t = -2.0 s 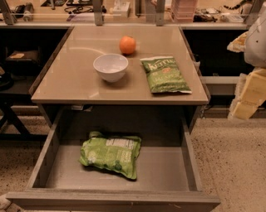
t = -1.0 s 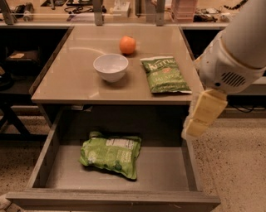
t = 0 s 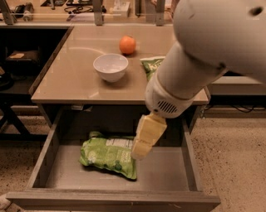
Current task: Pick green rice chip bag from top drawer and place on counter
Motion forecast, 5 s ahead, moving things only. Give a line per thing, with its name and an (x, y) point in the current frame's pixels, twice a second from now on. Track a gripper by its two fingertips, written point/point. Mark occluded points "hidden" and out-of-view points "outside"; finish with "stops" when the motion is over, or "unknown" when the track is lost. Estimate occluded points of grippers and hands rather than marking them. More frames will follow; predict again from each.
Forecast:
robot gripper: (137, 157)/(152, 93) (120, 166)/(133, 110) (116, 168)/(126, 116) (109, 170)/(122, 122) (101, 172)/(117, 129) (96, 173)/(114, 134) (96, 171)/(113, 136) (99, 173)/(115, 139) (101, 172)/(114, 142) (103, 171)/(113, 145) (105, 168)/(111, 151)

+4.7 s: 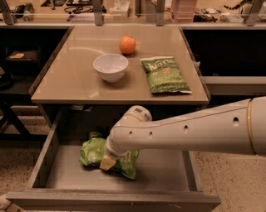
green rice chip bag: (111, 154) (110, 154) (109, 152) (108, 147) (108, 137) (101, 129) (94, 120) (82, 111) (61, 98) (61, 89) (60, 79)
robot gripper: (104, 170)/(113, 146) (105, 167)/(110, 153) (106, 163)/(109, 154) (106, 155)/(109, 150) (106, 146)/(109, 141) (100, 138)/(103, 133) (93, 130)/(96, 125) (82, 121)/(86, 116) (62, 109)/(65, 104) (60, 99)/(64, 94) (58, 89)/(62, 84)

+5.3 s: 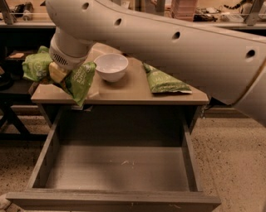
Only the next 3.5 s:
green rice chip bag: (60, 73) (66, 72) (68, 70) (68, 70) (68, 70) (69, 70) (70, 71) (71, 72)
white bowl: (111, 68) (111, 68) (113, 68) (110, 67) (114, 66) (129, 70) stops
robot gripper: (57, 82)/(61, 77) (62, 79)/(65, 75) (63, 77)/(66, 73) (64, 77)/(67, 73) (64, 77)/(68, 73) (63, 77)/(69, 72) (60, 77)/(71, 70) (52, 80)/(77, 64)

